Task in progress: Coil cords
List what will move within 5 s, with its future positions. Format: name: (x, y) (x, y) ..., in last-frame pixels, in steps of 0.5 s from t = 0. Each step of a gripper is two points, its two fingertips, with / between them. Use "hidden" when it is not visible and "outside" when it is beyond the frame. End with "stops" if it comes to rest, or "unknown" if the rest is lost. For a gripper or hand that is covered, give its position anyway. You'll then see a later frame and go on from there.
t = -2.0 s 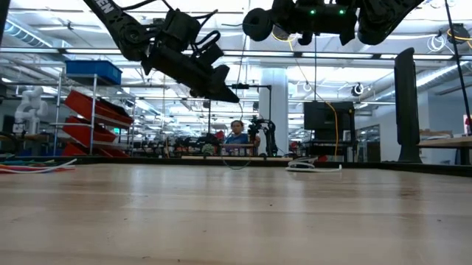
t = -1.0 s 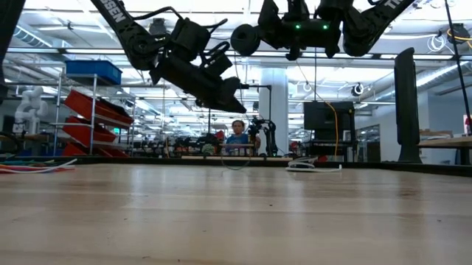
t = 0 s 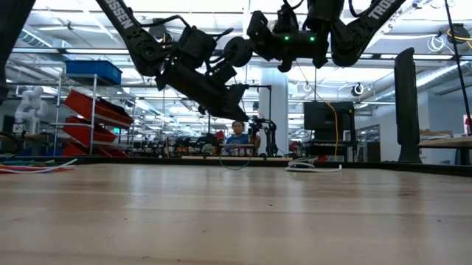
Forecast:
green cord spool: (237, 52) (236, 68) (235, 73) (243, 81) (242, 84) (238, 94) (238, 99) (239, 104) (243, 102) (244, 92) (244, 81)
thin green cord: (240, 132) (247, 135) (246, 137) (249, 138) (250, 138) (246, 136) (243, 135) (239, 135) (230, 134) (227, 129) (228, 123)
robot's left gripper: (248, 119)/(248, 119) (262, 111)/(262, 111) (262, 115)/(262, 115) (263, 108)/(263, 108) (266, 104)/(266, 104) (261, 98)/(261, 98) (251, 94)/(251, 94) (242, 91)/(242, 91) (227, 103)/(227, 103) (227, 102)/(227, 102) (232, 96)/(232, 95)
robot's right gripper: (245, 44)/(245, 44) (243, 60)/(243, 60) (240, 72)/(240, 72) (244, 77)/(244, 77) (243, 76)/(243, 76) (241, 86)/(241, 86) (242, 89)/(242, 89) (242, 95)/(242, 95) (243, 93)/(243, 93) (245, 79)/(245, 79) (246, 71)/(246, 71)

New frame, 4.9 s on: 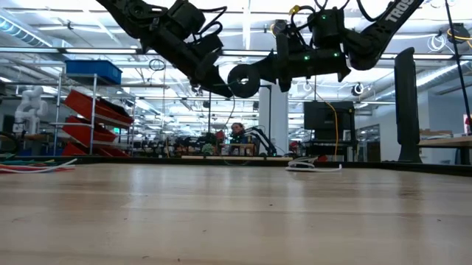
green cord spool: (243, 81) (245, 81) (246, 80) (245, 78) (245, 77) (245, 77) (244, 78) (241, 85) (240, 94) (241, 105) (243, 117)
thin green cord: (228, 124) (229, 122) (228, 119) (227, 116) (227, 115) (227, 115) (228, 114) (234, 112) (237, 112) (237, 114) (237, 116)
robot's left gripper: (232, 96)/(232, 96) (211, 124)/(212, 124) (216, 108)/(218, 108) (215, 110)/(219, 113) (221, 122)/(227, 126) (220, 122)/(225, 126) (227, 124)/(227, 124) (245, 109)/(245, 109) (254, 104)/(254, 104) (248, 100)/(248, 100) (240, 104)/(241, 104)
robot's right gripper: (245, 71)/(245, 71) (247, 70)/(247, 70) (248, 70)/(248, 70) (248, 68)/(248, 68) (248, 67)/(248, 67) (248, 67)/(248, 67) (248, 66)/(248, 66) (252, 64)/(252, 64) (243, 92)/(243, 92) (242, 107)/(242, 107) (243, 106)/(243, 106)

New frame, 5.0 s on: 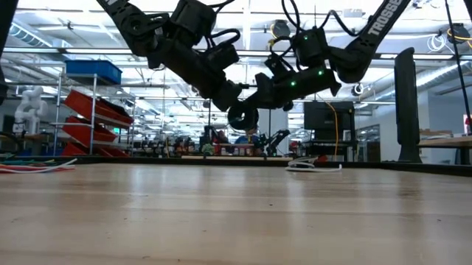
green cord spool: (243, 117) (247, 121) (250, 105) (248, 92) (244, 83) (236, 94) (230, 121) (232, 137) (233, 154) stops
thin green cord: (237, 116) (237, 118) (234, 113) (235, 107) (235, 103) (231, 113) (224, 136) (222, 148) (220, 160) stops
robot's left gripper: (240, 104)/(241, 104) (237, 106)/(238, 107) (232, 110)/(233, 111) (239, 111)/(239, 112) (244, 105)/(245, 105) (244, 122)/(247, 121) (237, 145)/(241, 143) (240, 163)/(246, 160) (251, 158)/(254, 150) (237, 107)/(235, 96) (205, 114)/(205, 109)
robot's right gripper: (243, 106)/(243, 106) (245, 109)/(245, 109) (248, 90)/(248, 90) (245, 80)/(245, 80) (245, 70)/(245, 70) (240, 82)/(240, 82) (232, 113)/(232, 113) (226, 131)/(226, 131) (231, 144)/(231, 144) stops

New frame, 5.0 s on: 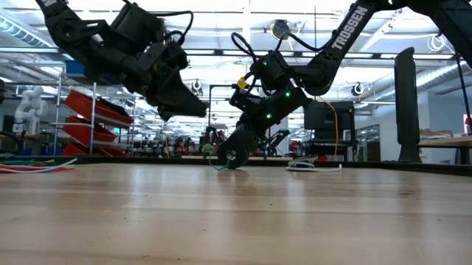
green cord spool: (233, 154) (238, 155) (242, 158) (245, 163) stops
thin green cord: (218, 158) (219, 159) (224, 161) (235, 165) stops
robot's left gripper: (205, 114)/(205, 109) (200, 122)/(199, 119) (191, 135)/(189, 133) (191, 136)/(191, 135) (204, 80)/(203, 79) (161, 42)/(161, 39) (151, 50)/(150, 46) (148, 65)/(147, 63) (135, 65)/(134, 62) (133, 74)/(132, 70) (133, 71)/(132, 67)
robot's right gripper: (229, 146)/(229, 146) (227, 148)/(227, 148) (227, 157)/(228, 153) (221, 147)/(224, 138) (233, 52)/(237, 50) (308, 11)/(309, 14) (341, 39)/(342, 45) (353, 48)/(354, 51) (362, 63)/(362, 66) (357, 76)/(358, 78) (357, 75)/(358, 80)

